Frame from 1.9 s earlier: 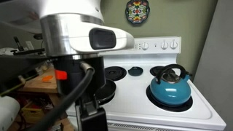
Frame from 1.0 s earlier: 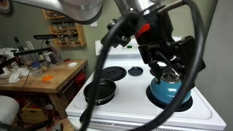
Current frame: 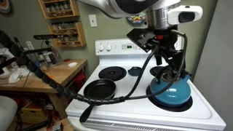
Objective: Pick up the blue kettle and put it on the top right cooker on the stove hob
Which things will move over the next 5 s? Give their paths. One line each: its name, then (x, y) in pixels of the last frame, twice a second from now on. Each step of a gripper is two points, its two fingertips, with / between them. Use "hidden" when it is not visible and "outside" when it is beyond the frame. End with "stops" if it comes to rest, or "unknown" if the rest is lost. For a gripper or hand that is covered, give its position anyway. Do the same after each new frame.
blue kettle: (171, 86) (171, 86) (171, 86) (171, 86) (171, 86) (170, 86) (170, 85) (171, 82) (170, 76) (172, 75) (171, 73)
gripper: (175, 77)/(160, 66) (171, 73)/(159, 61) (174, 75)/(161, 63) (177, 72)/(164, 61) (176, 74)/(166, 62) (170, 71)/(167, 66) (168, 70)/(167, 69) (168, 68)/(167, 66) (167, 63)/(166, 62) stops

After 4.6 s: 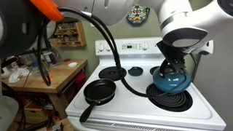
blue kettle: (172, 74) (171, 73) (171, 71) (168, 69) (167, 66) (168, 66) (168, 68) (165, 67) stops
gripper: (167, 62)/(166, 60) (166, 64)/(165, 62) (166, 61)/(165, 60) (164, 56)/(163, 55) (163, 55)/(162, 54) (165, 54)/(164, 53) (165, 56)/(164, 55) (163, 56)/(162, 56) (164, 55)/(163, 55) (163, 54)/(162, 54) (165, 54)/(161, 51)

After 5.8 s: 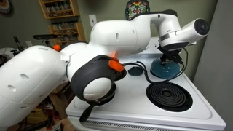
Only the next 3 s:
gripper: (169, 53)/(160, 46) (174, 52)/(163, 45) (176, 51)/(165, 44) (173, 54)/(163, 46) (173, 55)/(162, 47) (177, 60)/(164, 51) (177, 62)/(164, 53)

